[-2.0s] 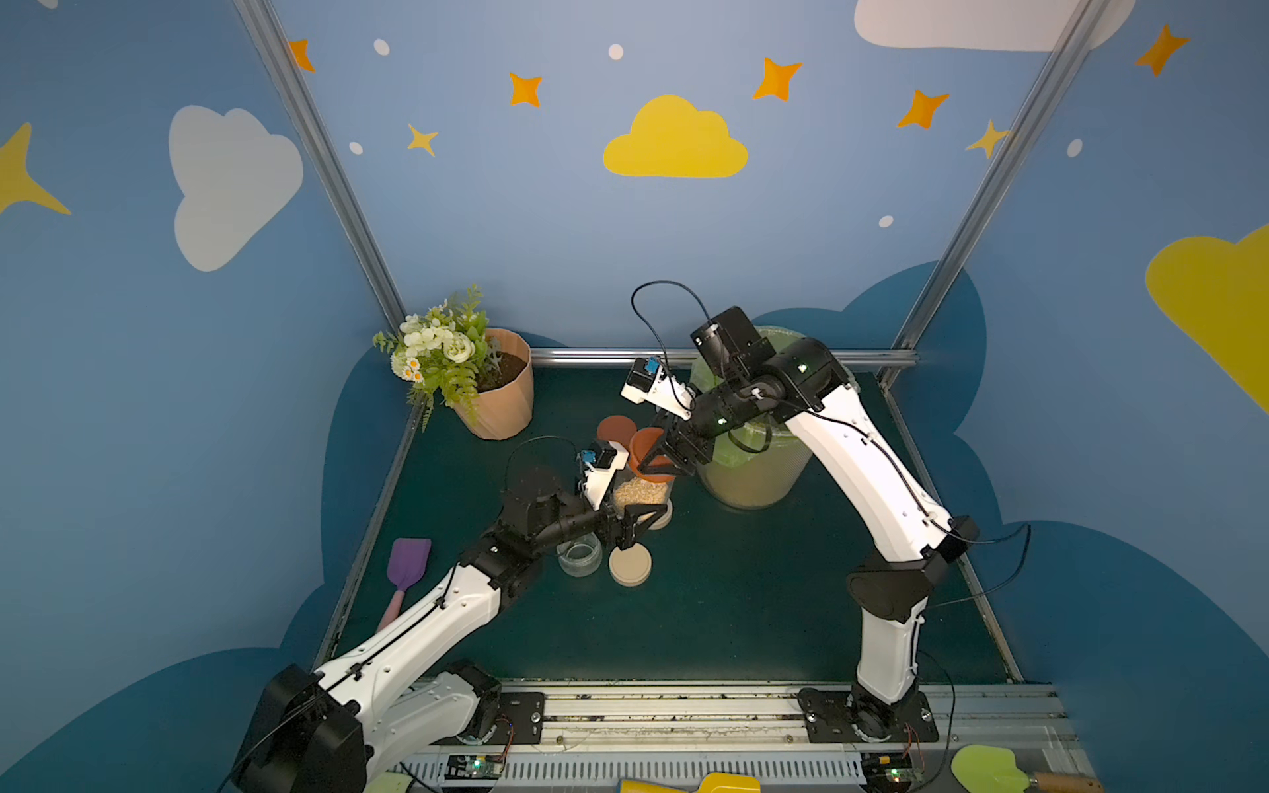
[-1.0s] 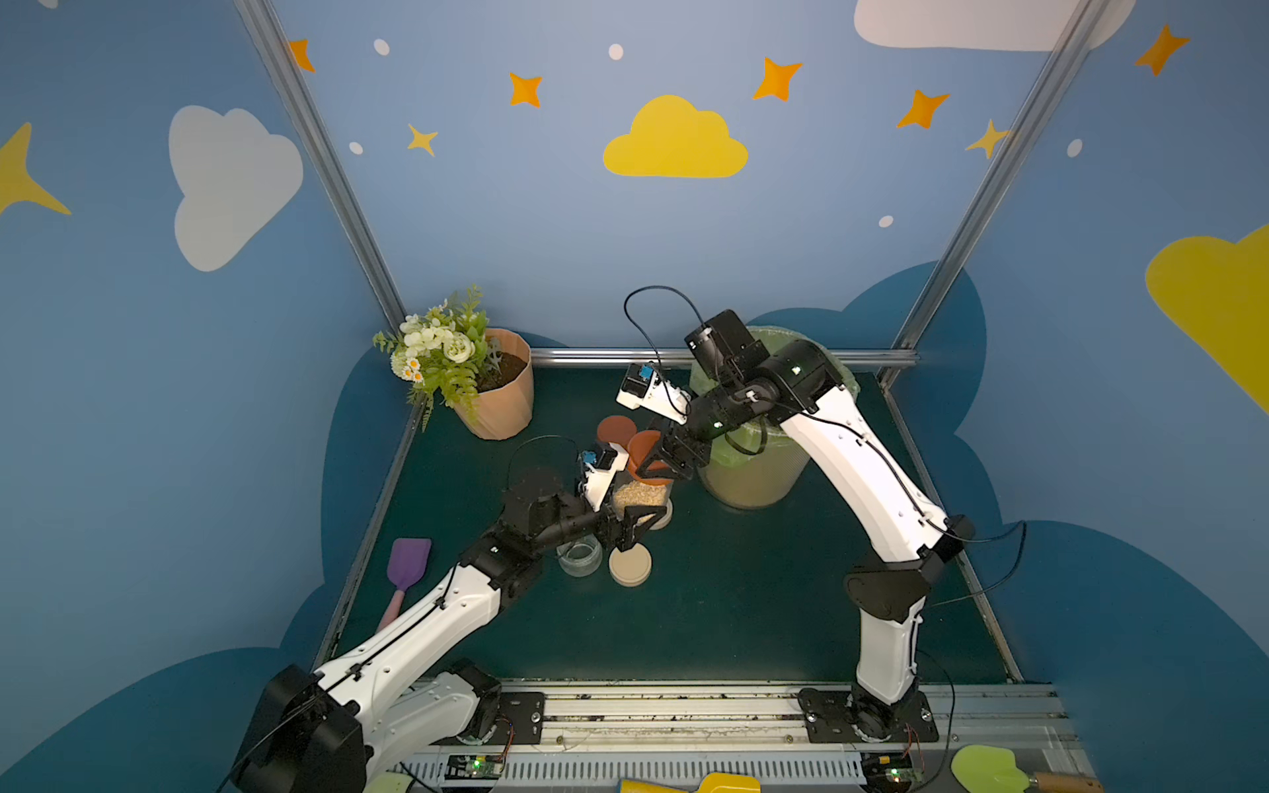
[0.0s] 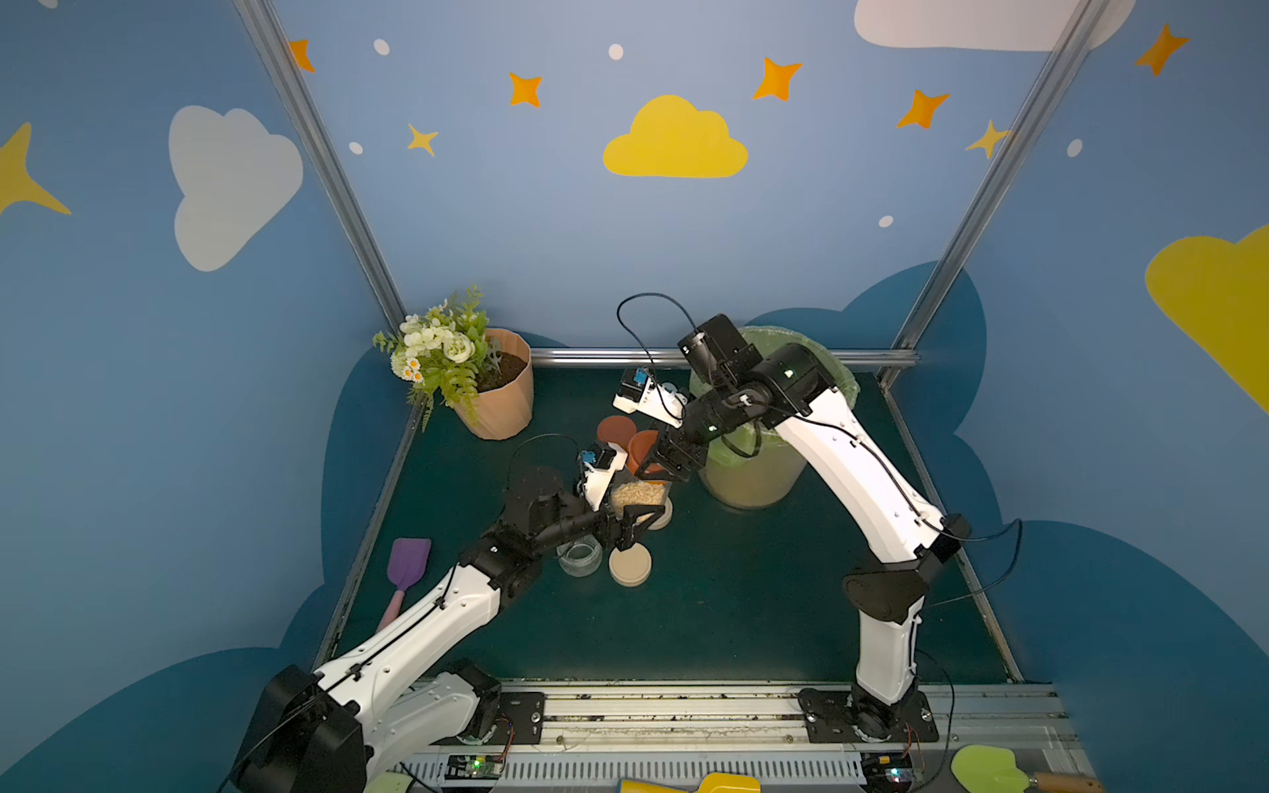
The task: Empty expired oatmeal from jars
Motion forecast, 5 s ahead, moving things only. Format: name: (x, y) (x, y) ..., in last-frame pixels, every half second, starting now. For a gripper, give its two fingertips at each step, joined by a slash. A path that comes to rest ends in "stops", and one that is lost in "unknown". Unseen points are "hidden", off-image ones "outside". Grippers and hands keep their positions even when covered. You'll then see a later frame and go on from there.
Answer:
clear jar of oatmeal: (640, 484) (638, 476) (638, 474) (638, 471) (637, 468) (621, 484) (607, 497) (605, 500) (606, 500) (625, 482) (678, 425)
red-brown jar lid: (650, 454) (652, 448) (656, 449) (663, 450) (683, 448) (704, 507) (705, 550) (704, 565) stops
left gripper: (621, 474)/(664, 510) (617, 470)/(662, 504) (617, 469)/(663, 502) (617, 466)/(664, 498) (615, 464)/(661, 498) (597, 480)/(646, 512) (585, 493)/(633, 525) (583, 496)/(631, 527) (584, 495)/(632, 526) (603, 477)/(649, 509) (655, 421)/(701, 455)
right gripper: (638, 470)/(670, 478) (637, 464)/(672, 472) (642, 463)/(677, 471) (647, 462)/(683, 470) (665, 460)/(700, 471) (684, 512)/(717, 524) (690, 544)/(717, 559) (684, 558)/(712, 574) (682, 566)/(711, 581) (692, 537)/(720, 559) (729, 453)/(757, 493)

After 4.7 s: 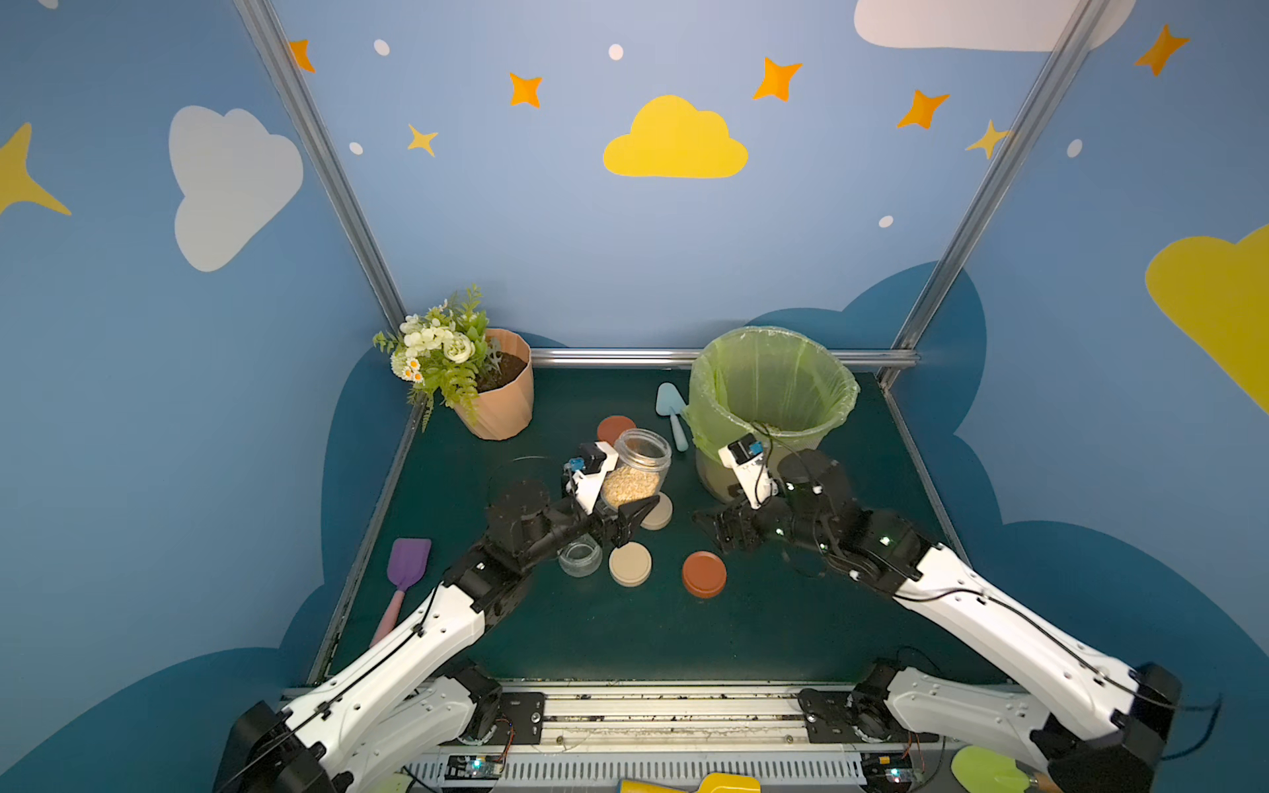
clear jar of oatmeal: (637, 470) (706, 395) (748, 367) (748, 351) (749, 359) (751, 359) (752, 358) (761, 356) (769, 354) (763, 339) (761, 340)
left gripper: (615, 466)/(660, 498) (682, 391)/(728, 426) (726, 367)/(763, 400) (730, 349)/(765, 381) (732, 357)/(769, 387) (733, 357)/(771, 387) (732, 352)/(773, 382) (711, 340)/(754, 355) (699, 347)/(741, 348) (700, 351)/(746, 345) (710, 335)/(753, 325)
right gripper: (698, 517)/(726, 545) (749, 410)/(777, 458) (734, 371)/(757, 404) (734, 347)/(763, 379) (740, 339)/(763, 371) (741, 338)/(765, 371) (740, 335)/(765, 370) (755, 326)/(780, 366) (777, 319)/(789, 365) (783, 303)/(781, 355) (778, 306)/(776, 356)

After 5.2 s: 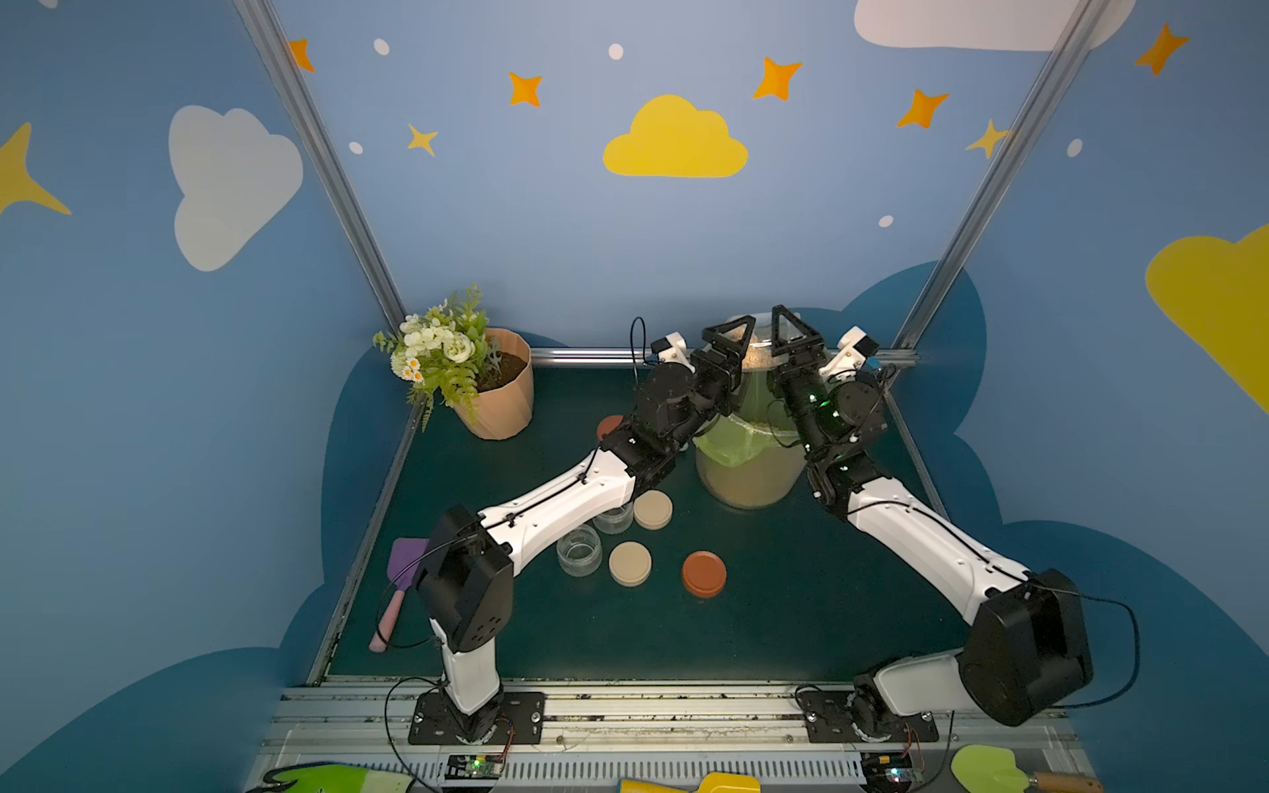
clear jar of oatmeal: (759, 341) (759, 341) (759, 343) (759, 346) (753, 354) (747, 360) (757, 367) (763, 373) (777, 393) (767, 393) (746, 379)
left gripper: (714, 329)/(755, 317) (722, 323)/(759, 307) (722, 325)/(759, 309) (720, 328)/(757, 312) (717, 333)/(753, 322) (723, 339)/(757, 332) (755, 347)/(783, 349) (765, 353)/(797, 365) (775, 373)/(805, 398) (763, 375)/(793, 398) (742, 359)/(771, 375)
right gripper: (775, 307)/(773, 357) (771, 305)/(771, 357) (773, 307)/(771, 357) (785, 324)/(791, 374) (802, 355)/(813, 402) (828, 403)/(832, 443) (841, 440)/(837, 472) (839, 450)/(843, 482) (825, 444)/(833, 476) (821, 436)/(831, 470) (813, 432)/(827, 466)

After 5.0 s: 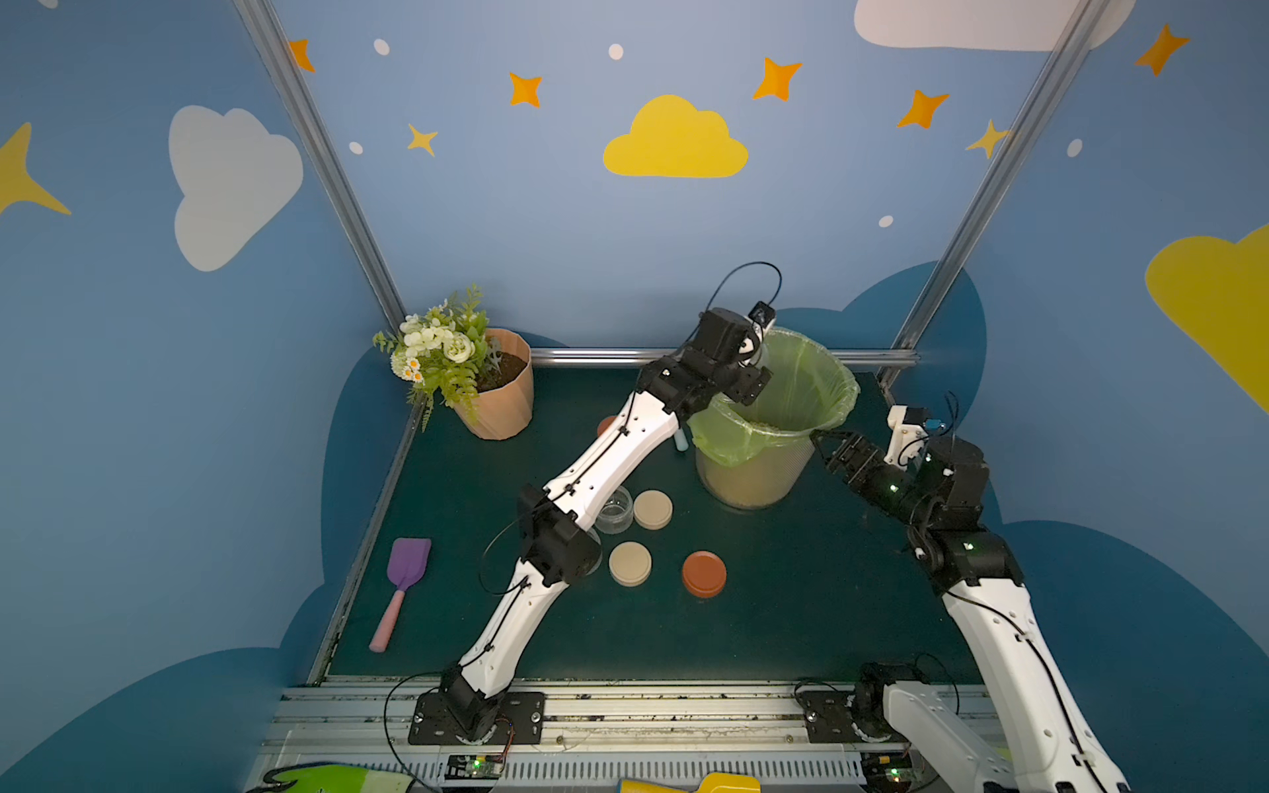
clear jar of oatmeal: (746, 379) (748, 369) (759, 381) (767, 376) (773, 360) (769, 352) (730, 365) (697, 370) (678, 377) (671, 385) (669, 413)
left gripper: (742, 359)/(771, 375) (748, 349)/(779, 363) (757, 364)/(788, 384) (767, 359)/(795, 377) (777, 339)/(801, 351) (771, 328)/(796, 334) (710, 345)/(741, 340) (665, 356)/(696, 342) (645, 365)/(673, 349) (631, 369)/(658, 352) (599, 387)/(630, 368)
right gripper: (813, 432)/(827, 466) (809, 430)/(825, 464) (808, 434)/(823, 470) (803, 430)/(819, 467) (798, 419)/(813, 459) (790, 402)/(808, 445) (753, 398)/(773, 442) (714, 391)/(733, 434) (683, 364)/(699, 410) (667, 359)/(681, 406) (657, 384)/(673, 430)

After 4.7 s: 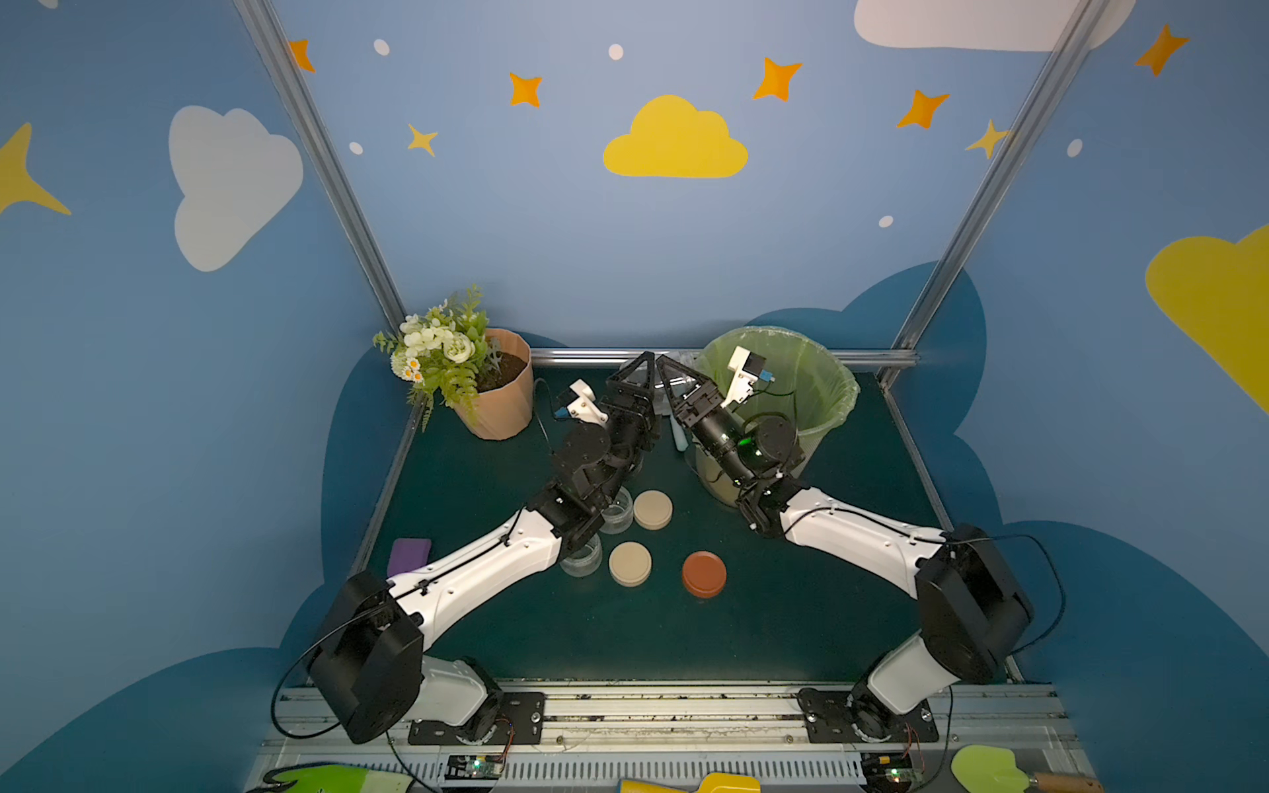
clear jar of oatmeal: (668, 389) (669, 429) (677, 471) (692, 503) (692, 502) (692, 506) stops
left gripper: (625, 371)/(652, 353) (582, 398)/(615, 378) (553, 443)/(585, 423) (542, 502)/(567, 486) (533, 510)/(557, 494) (525, 513)/(549, 497) (523, 511)/(547, 496) stops
right gripper: (660, 357)/(674, 404) (654, 403)/(672, 447) (656, 453)/(675, 492) (669, 497)/(686, 532) (672, 497)/(688, 530) (671, 502)/(686, 534) (672, 506)/(686, 537) (651, 498)/(667, 530) (628, 482)/(646, 513) (608, 460)/(626, 489) (601, 454)/(619, 482)

